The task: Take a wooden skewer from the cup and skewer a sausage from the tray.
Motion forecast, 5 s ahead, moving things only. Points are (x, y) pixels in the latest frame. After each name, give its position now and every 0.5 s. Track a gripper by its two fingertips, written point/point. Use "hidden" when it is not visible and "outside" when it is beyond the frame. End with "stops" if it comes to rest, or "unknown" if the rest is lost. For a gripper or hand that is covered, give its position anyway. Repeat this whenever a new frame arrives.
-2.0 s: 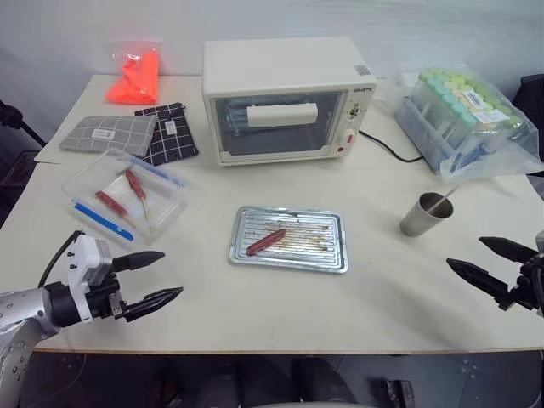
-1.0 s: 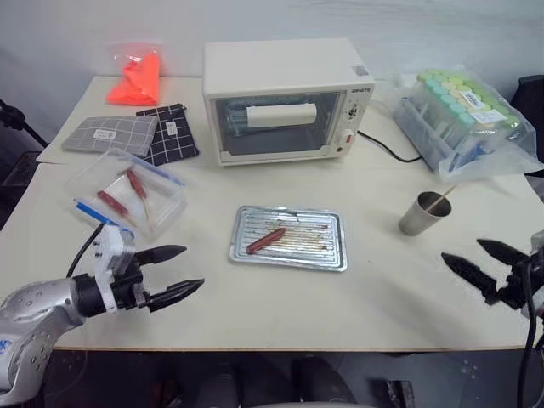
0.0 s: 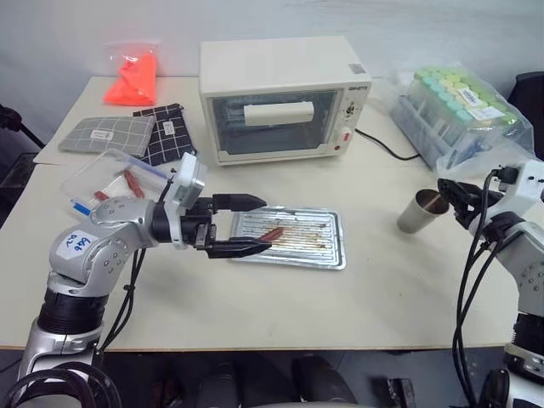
wooden skewer: (431, 205) (431, 205) (412, 184) (370, 138) (350, 133) (350, 133) (352, 132) (344, 127) (276, 134) (197, 190) (174, 197)
left gripper: (267, 204)/(272, 245) (268, 200)/(273, 241) (275, 183)/(284, 223) (295, 149)/(314, 186) (327, 123)/(350, 153) (342, 132)/(357, 148) (346, 132)/(352, 139) (336, 127)/(340, 132) (263, 137)/(267, 143) (191, 187)/(195, 193) (164, 196)/(167, 201)
right gripper: (438, 180)/(450, 181) (437, 181)/(441, 178) (426, 155)/(429, 150) (399, 104)/(400, 97) (382, 107)/(381, 96) (382, 109)/(382, 97) (385, 109)/(384, 94) (389, 112)/(387, 94) (364, 139)/(364, 126) (291, 220)/(303, 190) (263, 235)/(258, 218)

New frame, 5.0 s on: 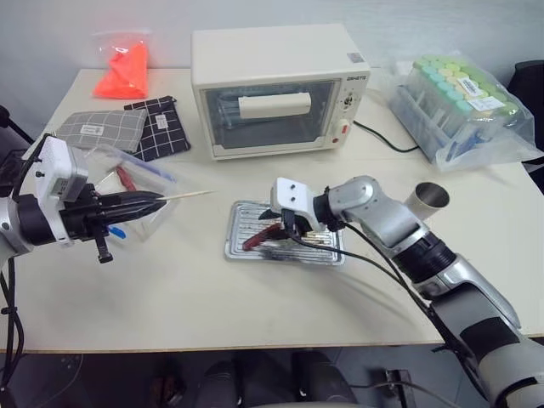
wooden skewer: (174, 197) (178, 195) (179, 193) (184, 191) (200, 201) (225, 209) (209, 202) (209, 201) (212, 199) (215, 198) (221, 203)
red sausage: (262, 237) (259, 237) (261, 238) (264, 239) (290, 235) (319, 239) stops
left gripper: (164, 196)/(167, 201) (167, 193)/(170, 200) (168, 192)/(171, 199) (173, 190)/(176, 196) (190, 197)/(191, 204) (211, 204)/(210, 211) (199, 198)/(199, 205) (197, 197)/(198, 204) (199, 196)/(200, 202) (202, 195)/(203, 201) (207, 199)/(207, 206)
right gripper: (263, 235)/(258, 218) (252, 247)/(248, 229) (251, 247)/(249, 233) (251, 247)/(252, 235) (275, 235)/(275, 222) (305, 222)/(304, 208) (307, 227)/(313, 203) (307, 234)/(313, 212) (304, 240)/(308, 225) (302, 244)/(306, 232) (306, 244)/(310, 232)

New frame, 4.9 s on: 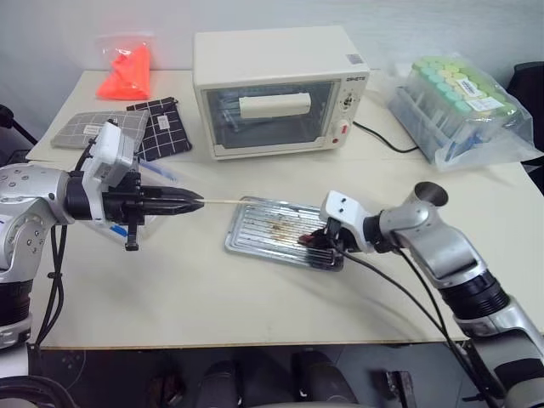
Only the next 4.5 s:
wooden skewer: (218, 201) (233, 211) (249, 208) (259, 204) (267, 199) (274, 195) (232, 196) (133, 167) (84, 167) (128, 194)
red sausage: (321, 241) (323, 229) (322, 221) (318, 212) (319, 206) (321, 201) (275, 192) (173, 140) (93, 139) (133, 176)
left gripper: (205, 198)/(205, 205) (218, 205)/(216, 212) (232, 202)/(231, 209) (243, 198)/(242, 205) (250, 193)/(250, 200) (258, 189)/(257, 196) (217, 195)/(219, 201) (125, 173)/(131, 178) (78, 180)/(86, 180) (120, 191)/(129, 190)
right gripper: (306, 246)/(310, 235) (307, 235)/(310, 223) (305, 226)/(307, 214) (300, 217)/(303, 206) (300, 210)/(303, 199) (300, 204)/(304, 192) (307, 177)/(312, 157) (313, 165)/(329, 128) (307, 167)/(326, 131) (309, 168)/(326, 128)

